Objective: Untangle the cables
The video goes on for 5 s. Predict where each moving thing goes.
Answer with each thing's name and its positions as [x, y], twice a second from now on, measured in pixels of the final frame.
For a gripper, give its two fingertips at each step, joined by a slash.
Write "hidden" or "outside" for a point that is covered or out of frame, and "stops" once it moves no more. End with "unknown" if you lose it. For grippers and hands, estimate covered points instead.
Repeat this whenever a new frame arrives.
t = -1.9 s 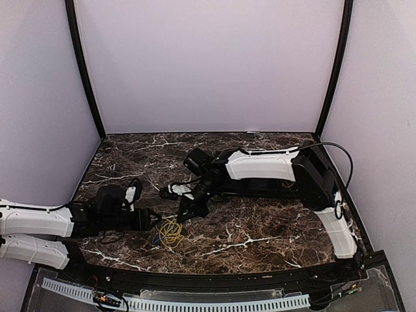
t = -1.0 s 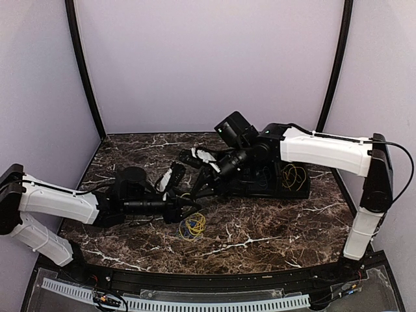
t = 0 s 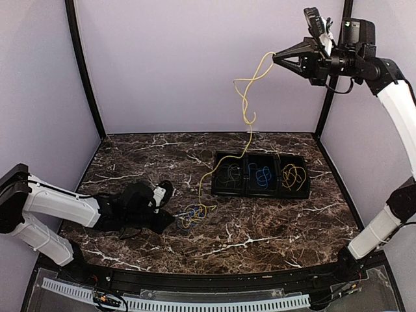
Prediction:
long yellow cable: [239, 130] [265, 125] [267, 129] [268, 130] [281, 111] [304, 99] [314, 104] [304, 122] [299, 118] [303, 115] [298, 132]
short yellow cable: [192, 216] [227, 215] [239, 213] [243, 214] [219, 222] [204, 226] [196, 227] stops
blue cable: [190, 218] [223, 216] [235, 212] [239, 210] [215, 217] [198, 222] [190, 224] stops
robot's left gripper: [172, 218]/[174, 219] [165, 208]/[175, 213] [215, 193]/[225, 200] [236, 205]/[245, 212] [226, 217]/[227, 218] [191, 225]/[191, 226] [190, 213]/[199, 217] [185, 203]/[196, 208] [183, 204]/[194, 209] stops
robot's right gripper: [275, 59]/[275, 59] [298, 52]/[298, 51] [298, 61]/[298, 61] [299, 62]/[299, 62] [331, 32]/[331, 32] [342, 34]/[342, 34] [337, 56]/[337, 56] [322, 84]/[322, 84] [312, 92]/[312, 92] [320, 64]/[320, 64] [316, 87]/[316, 87]

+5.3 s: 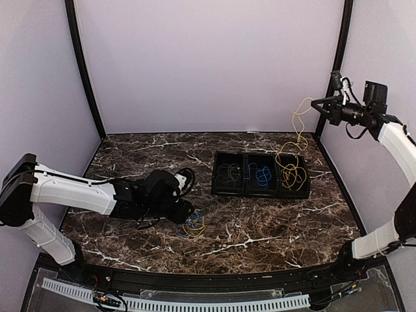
long yellow cable: [294, 146] [294, 156] [295, 163] [295, 168] [291, 176] stops
robot's left gripper: [183, 205]/[194, 210] [182, 207]/[193, 213] [183, 208]/[194, 214] [182, 210]/[192, 215] [177, 214]/[188, 219] [176, 212]/[188, 218] [168, 205]/[182, 210] [170, 213]/[181, 216] [174, 223]/[182, 224] [176, 216]/[185, 218] [181, 214]/[189, 216]
robot's right gripper: [312, 104]/[312, 104] [306, 124]/[306, 124] [313, 129]/[313, 129] [305, 139]/[305, 139] [293, 163]/[293, 162] [288, 171]/[288, 171] [289, 153]/[294, 148] [240, 174]/[241, 168] [228, 187]/[229, 180] [232, 187]/[233, 181] [233, 185]/[234, 178]

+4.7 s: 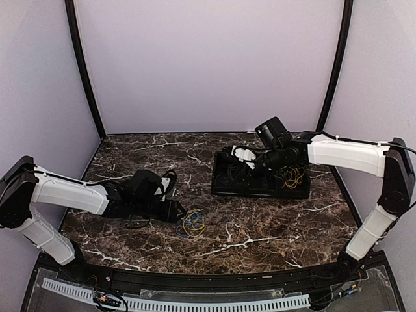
short yellow cable: [194, 225] [194, 225] [196, 223] [195, 209] [188, 200] [177, 193] [150, 157] [104, 79] [162, 137] [179, 155] [175, 161]
blue cable: [190, 224] [191, 224] [192, 224] [197, 227] [199, 238] [198, 244] [198, 239] [198, 237] [199, 232] stops
robot's left gripper: [175, 212]/[186, 214] [184, 216]/[187, 217] [187, 217]/[188, 217] [187, 193]/[187, 193] [177, 180]/[177, 180] [162, 166]/[162, 166] [132, 131]/[132, 131] [84, 56]/[84, 56] [141, 121]/[142, 121] [164, 130]/[164, 130] [173, 131]/[174, 131]
robot's right gripper: [233, 185]/[234, 178] [233, 185]/[235, 178] [234, 186]/[235, 179] [217, 179]/[219, 170] [198, 201]/[197, 193] [189, 235]/[189, 225] [186, 231]/[186, 231] [188, 230]/[189, 225] [204, 195]/[204, 184] [198, 170]/[199, 155] [188, 168]/[191, 154]

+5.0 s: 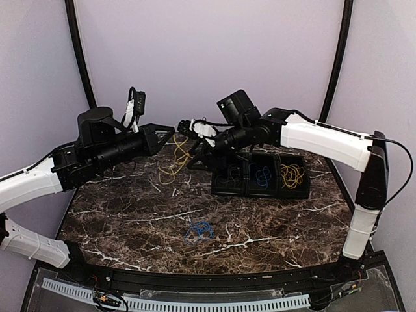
short yellow cable: [175, 161] [193, 161] [229, 151] [282, 141] [291, 156] [289, 168] [289, 173] [291, 179] stops
robot's left gripper: [174, 131]/[174, 131] [174, 131]/[175, 131] [155, 135]/[169, 132] [154, 138]/[169, 136] [154, 141]/[168, 140] [153, 144]/[167, 142] [153, 144]/[168, 143] [154, 148]/[168, 147] [156, 156]/[171, 156] [172, 206]/[181, 207] [172, 233]/[181, 232]
robot's right gripper: [188, 167]/[191, 154] [188, 155]/[189, 154] [241, 138]/[241, 138] [289, 130]/[289, 130] [291, 155]/[292, 155] [291, 172]/[291, 172] [289, 181]/[289, 181] [289, 184]/[293, 181] [296, 171]/[302, 167] [262, 169]/[266, 162] [221, 227]/[221, 218]

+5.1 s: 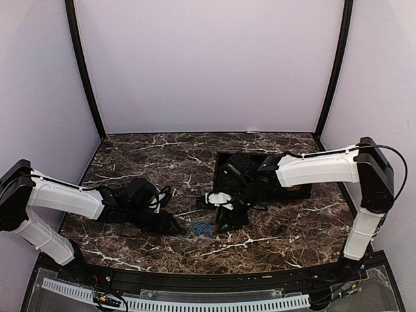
blue cable: [199, 231] [196, 228] [197, 223] [200, 221] [200, 221] [201, 220] [203, 214] [210, 200] [223, 186] [236, 172] [245, 164]
robot's left gripper: [173, 232]/[181, 231] [170, 227]/[179, 226] [170, 224]/[178, 223] [169, 224]/[177, 223] [169, 224]/[177, 224] [174, 224]/[183, 223] [190, 225]/[198, 225] [205, 219]/[205, 219] [194, 221]/[194, 221] [192, 220]/[193, 220] [190, 220]/[191, 220]
robot's right gripper: [218, 233]/[217, 223] [207, 240]/[209, 230] [212, 228]/[213, 223] [214, 225]/[216, 218] [213, 224]/[216, 214] [216, 214]/[216, 213] [212, 202]/[212, 201] [214, 189]/[214, 189] [251, 123]/[251, 123] [284, 106]/[284, 106] [302, 99]/[302, 99]

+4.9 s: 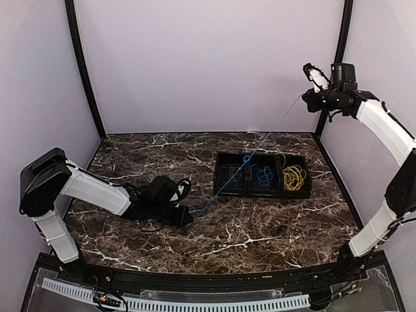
blue cable: [247, 159] [234, 195] [223, 227] [220, 231] [220, 231] [220, 231] [219, 226] [218, 216] [217, 202] [219, 200] [221, 203]
robot's left gripper: [191, 220]/[192, 220] [179, 212]/[180, 212] [167, 217]/[176, 220] [184, 217]/[188, 218] [183, 219]/[187, 220] [182, 219]/[186, 220] [181, 219]/[186, 220] [190, 211]/[195, 213] [197, 189]/[202, 193] [199, 185]/[204, 187] [201, 184]/[205, 185]
robot's right gripper: [303, 97]/[303, 97] [268, 184]/[268, 183] [268, 204]/[267, 194] [232, 225]/[231, 218] [220, 231]/[219, 224] [219, 231]/[219, 229] [219, 234]/[219, 232] [209, 204]/[209, 203] [208, 188]/[208, 188] stops

